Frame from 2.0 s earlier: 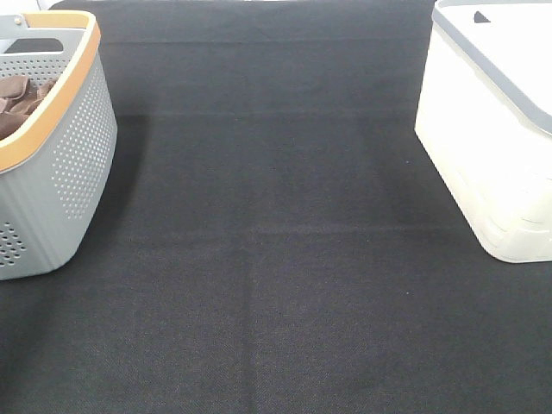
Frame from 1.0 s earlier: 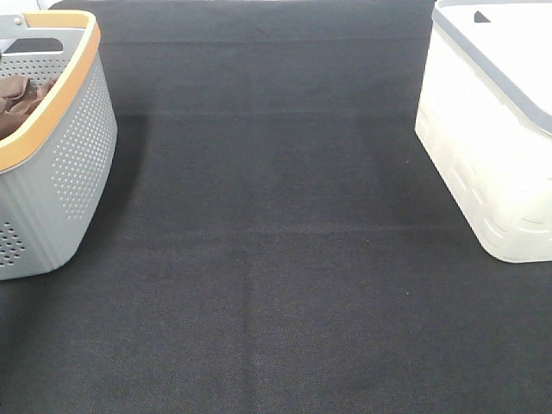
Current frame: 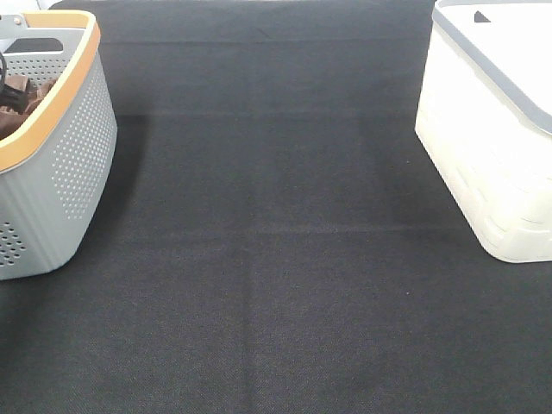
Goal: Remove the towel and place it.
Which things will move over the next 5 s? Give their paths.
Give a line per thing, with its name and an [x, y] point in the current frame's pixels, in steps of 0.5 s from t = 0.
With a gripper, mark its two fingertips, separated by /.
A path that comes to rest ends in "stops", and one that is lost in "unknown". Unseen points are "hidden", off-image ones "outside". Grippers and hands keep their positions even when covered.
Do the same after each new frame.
brown towel: [5, 117] [5, 117] [10, 93] [14, 63] [24, 51] [157, 48] [289, 56] [333, 80] [332, 67] [332, 73] [339, 74]
right gripper: outside outside outside outside outside [499, 128]/[502, 90] [374, 114]/[366, 88] [270, 106]/[261, 85] [289, 79]/[261, 53] [281, 94]/[249, 70] [282, 92]/[255, 69]

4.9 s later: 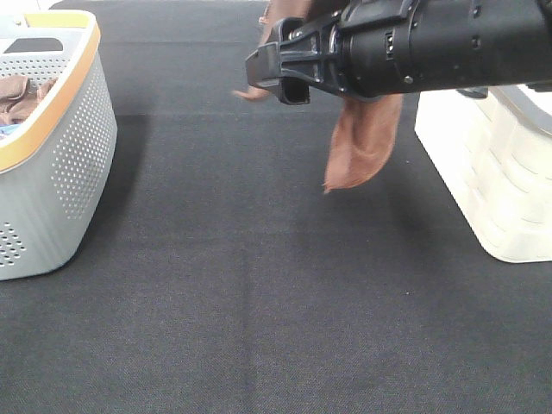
brown towel: [338, 73] [346, 77] [293, 89] [236, 101] [280, 96] [294, 108] [289, 128] [283, 148] [277, 168] [272, 188] [266, 208]
right gripper: [280, 93]/[252, 69] [291, 82]/[278, 71] [281, 120]/[272, 108] [270, 161]/[264, 147] [362, 71]/[355, 61] [391, 62]/[386, 54] [389, 94]/[386, 88] [386, 127]/[386, 122] [383, 160]/[385, 156] [380, 192]/[385, 190] [378, 225]/[385, 224]

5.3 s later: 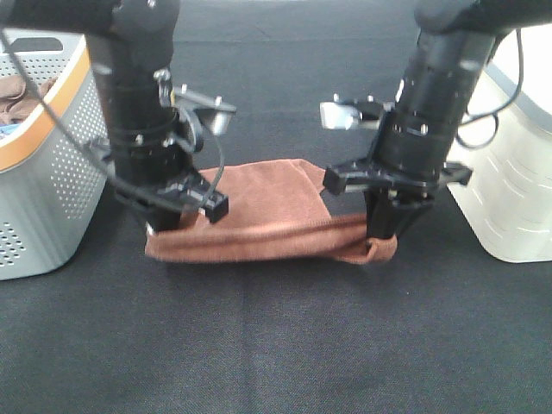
brown towel: [263, 219] [257, 242] [250, 246] [240, 267] [238, 267] [238, 267] [236, 266] [238, 261] [247, 286] stops
left gripper: [153, 235]/[160, 236] [138, 275]/[146, 278] [129, 278]/[141, 283] [123, 285]/[161, 305] [138, 271]/[177, 288] [138, 293]/[173, 315] [120, 312]/[155, 337] [114, 312]/[147, 336] [99, 315]/[134, 343] [125, 238]/[164, 259] [102, 70]/[152, 89]
right gripper: [376, 242]/[385, 242] [373, 260]/[387, 260] [356, 266]/[405, 273] [346, 274]/[420, 280] [341, 273]/[415, 281] [341, 273]/[415, 280] [344, 263]/[419, 270] [363, 236]/[437, 230] [389, 211]/[459, 197] [432, 149]/[509, 135] outside

